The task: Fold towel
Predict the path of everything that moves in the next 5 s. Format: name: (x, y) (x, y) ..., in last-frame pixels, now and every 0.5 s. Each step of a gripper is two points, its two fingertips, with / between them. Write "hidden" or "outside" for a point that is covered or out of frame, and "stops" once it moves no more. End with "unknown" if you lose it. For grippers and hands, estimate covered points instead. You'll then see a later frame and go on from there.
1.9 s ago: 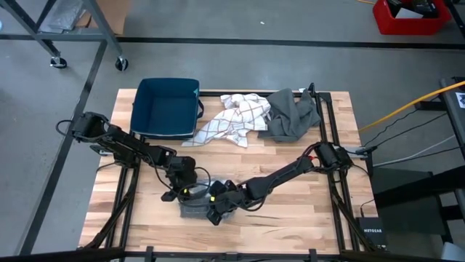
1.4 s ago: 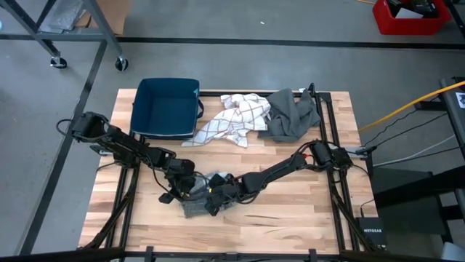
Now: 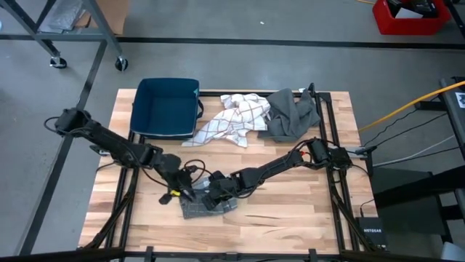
gray checked towel: (206, 198) (205, 197) (204, 198) (204, 198) (205, 197) (214, 193) (241, 182) (250, 179) (256, 178) (262, 178) (266, 178)
robot's left gripper: (195, 199)/(192, 202) (190, 198)/(188, 201) (188, 200)/(186, 203) (188, 201)/(187, 202) (192, 202)/(191, 203) (195, 203)/(194, 203) (186, 191)/(186, 192) stops
robot's right gripper: (209, 199)/(213, 197) (207, 198)/(211, 195) (208, 186)/(212, 183) (204, 198)/(208, 194) (213, 206)/(217, 202) (222, 203)/(226, 199) (258, 188)/(262, 185) (272, 182)/(275, 179) (231, 196)/(232, 196) (264, 200)/(264, 200) (256, 209)/(256, 208)

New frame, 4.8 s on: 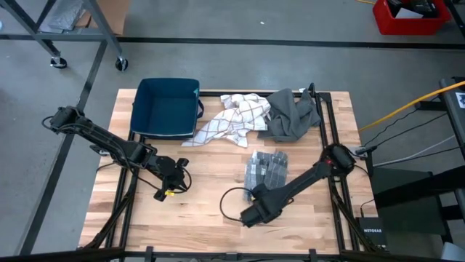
robot's left gripper: (187, 190)/(186, 191) (187, 190)/(187, 191) (192, 179)/(191, 180) (193, 160)/(192, 164) (198, 161)/(195, 169) (198, 161)/(195, 169) (198, 161)/(195, 169) (204, 163)/(202, 171) (233, 171)/(232, 178) (261, 179)/(262, 183) (260, 176)/(264, 178)
robot's right gripper: (270, 208)/(270, 208) (245, 194)/(245, 194) (238, 169)/(239, 169) (242, 171)/(244, 169) (241, 173)/(249, 167) (246, 182)/(250, 179) (247, 181)/(249, 179) (256, 178)/(257, 178) (279, 175)/(280, 175) (283, 180)/(284, 179) (283, 181)/(284, 180)

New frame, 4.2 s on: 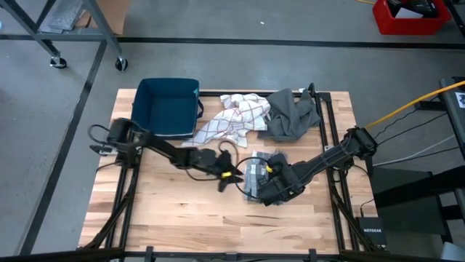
gray checked towel: (266, 178) (266, 178) (266, 178) (266, 178) (264, 177) (262, 176) (260, 176) (255, 174) (247, 170) (241, 163) (242, 162)
robot's left gripper: (243, 176)/(243, 181) (262, 178)/(264, 181) (261, 175)/(264, 177) (260, 180)/(263, 182) (260, 175)/(263, 177) (260, 177)/(263, 178) (261, 177)/(261, 177) (260, 175)/(260, 175) (249, 167)/(249, 167) (245, 160)/(245, 160) (253, 155)/(253, 155)
robot's right gripper: (279, 175)/(280, 175) (283, 181)/(284, 180) (285, 184)/(286, 183) (281, 185)/(281, 184) (276, 187)/(277, 187) (268, 185)/(269, 184) (267, 185)/(268, 184) (262, 183)/(263, 182) (261, 180)/(261, 180) (257, 180)/(257, 180) (237, 191)/(237, 190)

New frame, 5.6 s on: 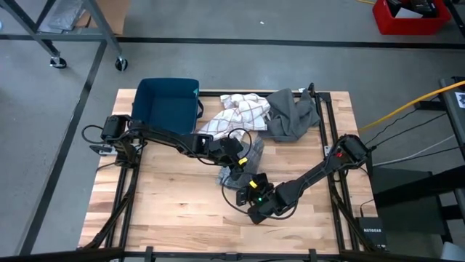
gray checked towel: (240, 164) (240, 165) (238, 168) (237, 171) (235, 174) (227, 175) (227, 175) (227, 175) (226, 174) (227, 176) (230, 181)
robot's left gripper: (245, 164)/(245, 164) (247, 164)/(247, 164) (253, 163)/(253, 163) (242, 171)/(242, 171) (228, 183)/(228, 183) (220, 187)/(220, 187) (224, 188)/(224, 188) (219, 180)/(219, 181) (215, 177)/(216, 178) (204, 163)/(205, 167) (219, 165)/(220, 167)
robot's right gripper: (242, 189)/(243, 189) (242, 193)/(242, 193) (238, 184)/(238, 184) (252, 185)/(252, 185) (252, 187)/(252, 187) (244, 188)/(244, 188) (235, 194)/(235, 194) (234, 196)/(234, 196) (234, 196)/(234, 196) (234, 196)/(234, 196) (231, 194)/(231, 194)

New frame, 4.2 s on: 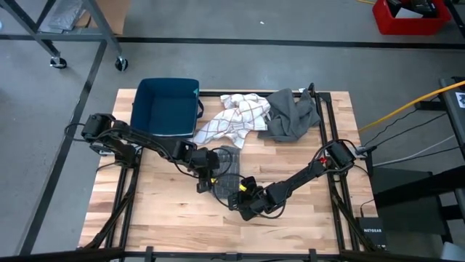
gray checked towel: (226, 174) (228, 178) (231, 182) (233, 186) (234, 187) (234, 187) (253, 190) (286, 195) (286, 195) (290, 195) (293, 195)
robot's left gripper: (213, 174)/(214, 178) (210, 163)/(210, 166) (223, 165)/(223, 167) (240, 180)/(240, 180) (231, 172)/(231, 173) (203, 159)/(202, 160) (190, 151)/(190, 152) stops
robot's right gripper: (234, 196)/(234, 196) (234, 196)/(234, 196) (227, 194)/(227, 194) (230, 200)/(230, 200) (232, 195)/(233, 195) (225, 180)/(225, 180) (251, 188)/(251, 188) (298, 190)/(298, 190) (287, 193)/(287, 193) (275, 205)/(275, 205) (286, 204)/(286, 204)

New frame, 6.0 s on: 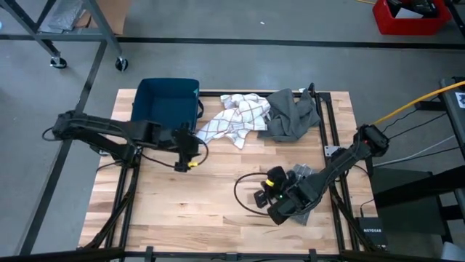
white checked towel: (234, 120) (234, 120) (234, 120) (234, 120) (234, 120) (234, 120) (234, 120) (234, 122) (234, 126) (234, 130) (234, 132)
robot's left gripper: (202, 144)/(201, 153) (204, 146)/(203, 155) (204, 146)/(202, 155) (204, 146)/(202, 155) (194, 146)/(192, 155) (194, 146)/(192, 155) (194, 146)/(192, 155) (194, 146)/(192, 155) (194, 146)/(192, 155) (191, 146)/(190, 155) (190, 147)/(189, 156)
robot's right gripper: (261, 183)/(262, 182) (248, 159)/(249, 158) (244, 152)/(244, 151) (239, 156)/(240, 154) (238, 154)/(242, 145) (242, 152)/(243, 141) (237, 150)/(238, 144) (239, 149)/(240, 146) (239, 145)/(239, 145) (241, 147)/(241, 147) (241, 175)/(241, 175)

